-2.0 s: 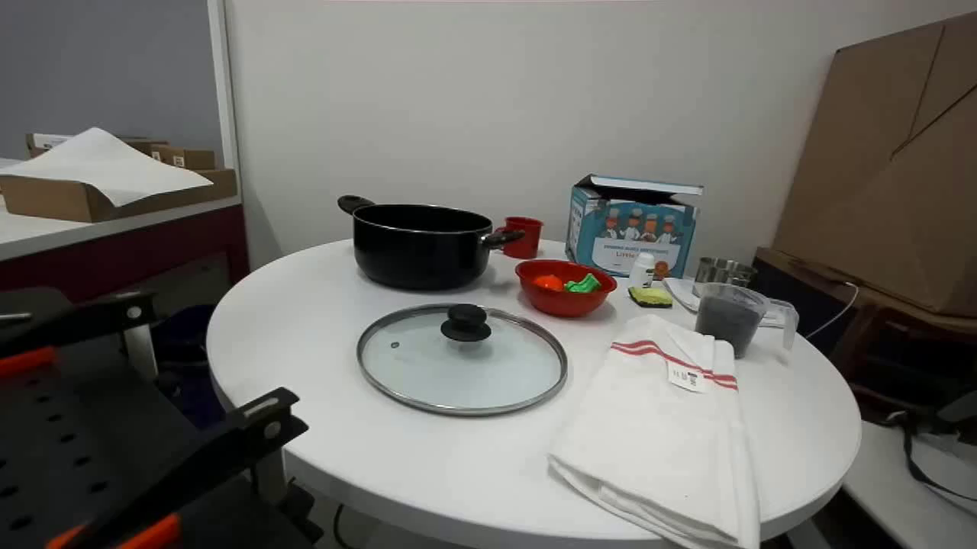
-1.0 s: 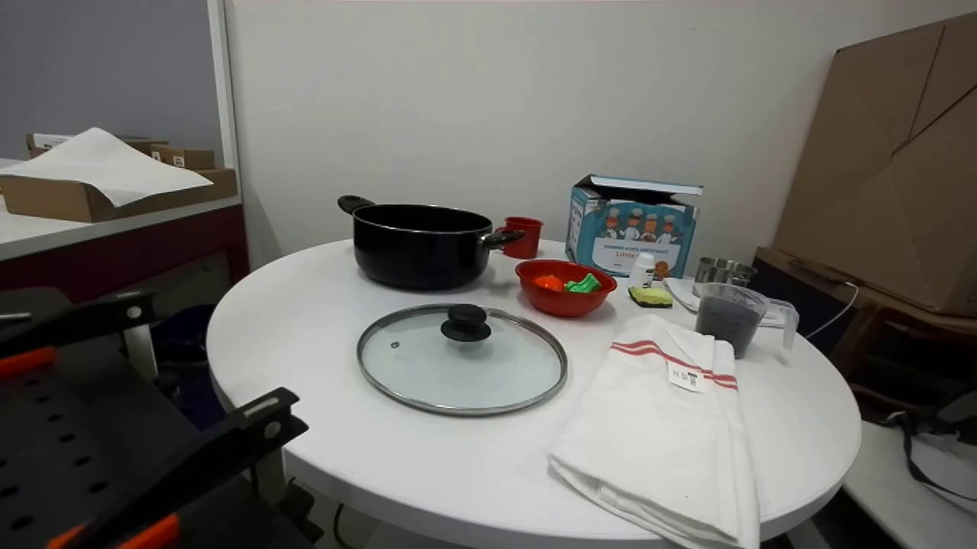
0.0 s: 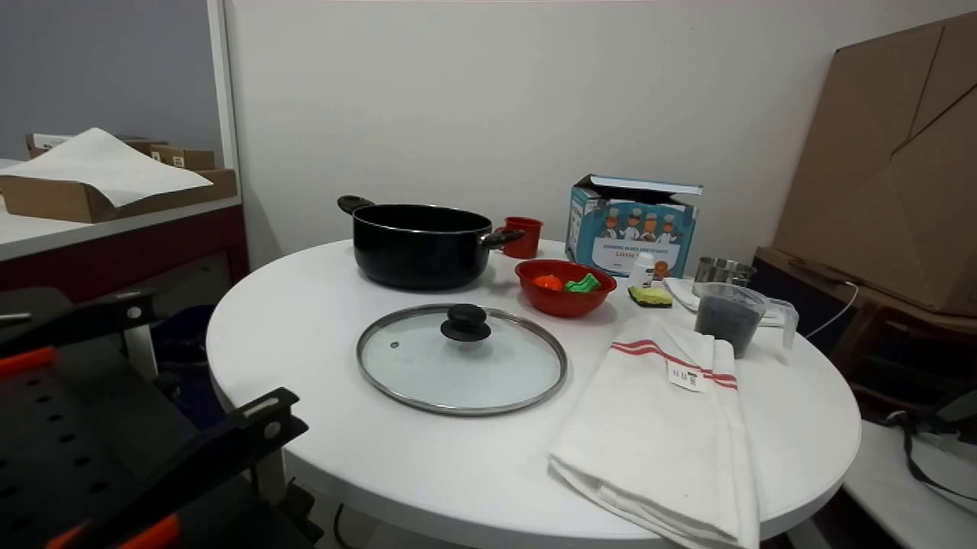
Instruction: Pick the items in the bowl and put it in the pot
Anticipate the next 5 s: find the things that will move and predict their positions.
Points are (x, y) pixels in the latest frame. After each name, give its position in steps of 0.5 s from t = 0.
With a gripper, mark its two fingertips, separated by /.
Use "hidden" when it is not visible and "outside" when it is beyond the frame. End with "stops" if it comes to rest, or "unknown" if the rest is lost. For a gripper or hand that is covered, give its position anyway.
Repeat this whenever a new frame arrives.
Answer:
gripper: outside (700, 112)/(613, 126) (662, 235)/(597, 235) (608, 275)/(557, 272) (616, 275)/(566, 270) (617, 286)/(567, 279) (616, 275)/(567, 268) (606, 271)/(558, 263) (587, 275)/(542, 264) (586, 278)/(542, 265) (597, 273)/(553, 262)

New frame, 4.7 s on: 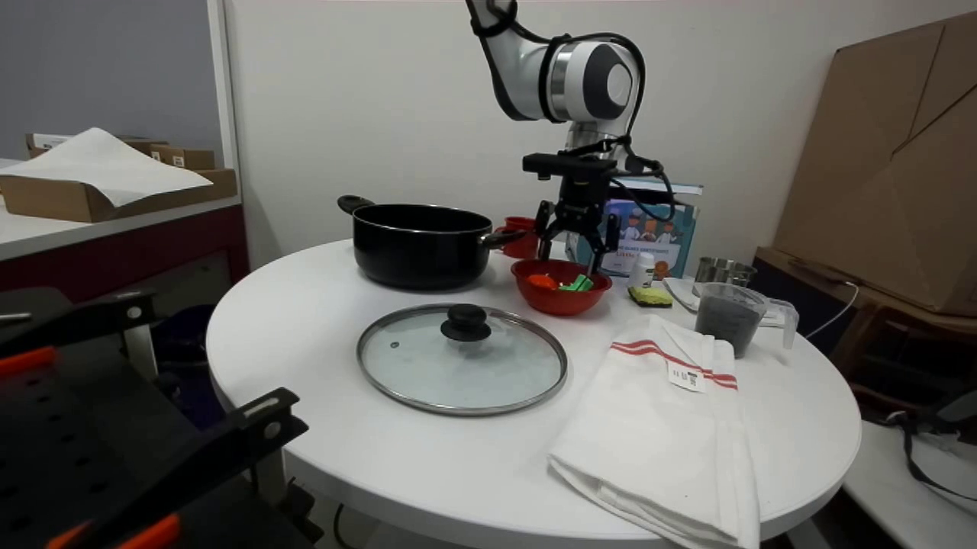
green toy broccoli: (574, 287) (574, 287) (574, 287) (573, 287) (572, 285) (570, 276) (559, 252) (528, 208) (481, 193) (443, 214) hidden
gripper: (589, 277)/(545, 265) (604, 273)/(559, 261) (605, 281)/(559, 269) (593, 289)/(553, 278) (582, 293)/(568, 288) (579, 285)/(571, 283) (564, 247)/(556, 245) (539, 195)/(530, 194) (476, 183)/(468, 183) (442, 207)/(434, 208) (447, 229)/(439, 230)

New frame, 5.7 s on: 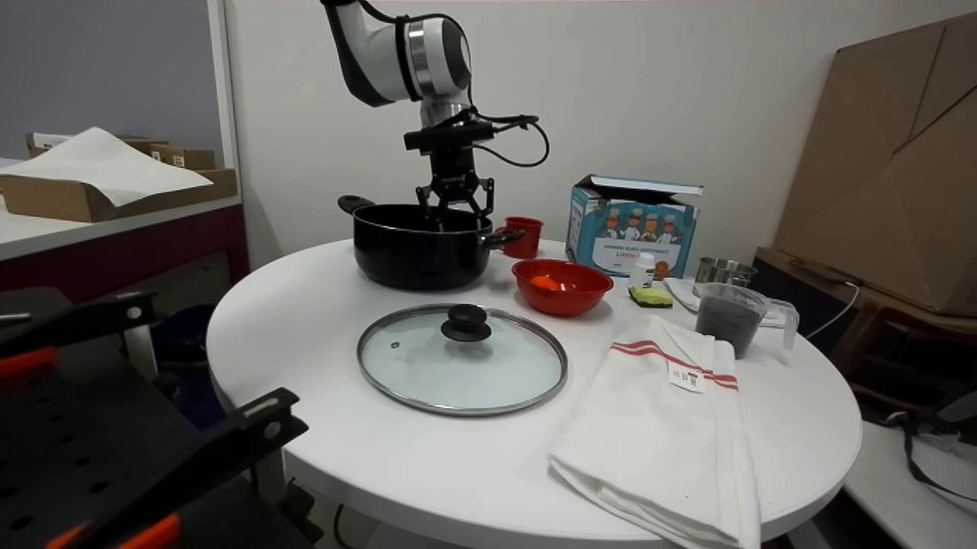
gripper: (480, 240)/(448, 245) (485, 210)/(437, 214) (520, 166)/(466, 168) (593, 179)/(533, 178) (606, 212)/(544, 207) (606, 239)/(545, 231) (609, 264)/(549, 254) (608, 273)/(551, 263) (592, 278)/(538, 268) (586, 295)/(533, 283) (581, 305)/(531, 294)

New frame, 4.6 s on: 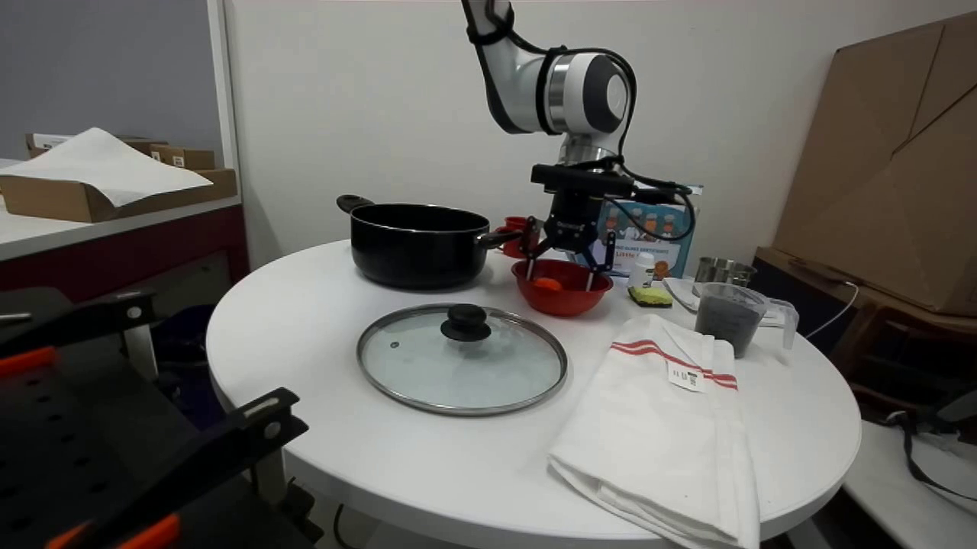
orange-red toy tomato: (547, 290) (550, 290) (554, 271) (557, 225) (533, 173) (452, 185) (418, 220) hidden hidden hidden hidden
gripper: (585, 297)/(532, 286) (578, 307)/(532, 296) (570, 305)/(535, 297) (576, 255)/(541, 249) (556, 180)/(521, 177) (464, 195)/(428, 192) (440, 233)/(404, 234) (468, 266)/(434, 268) (483, 274)/(436, 276) (474, 260)/(422, 261) (475, 211)/(422, 213)

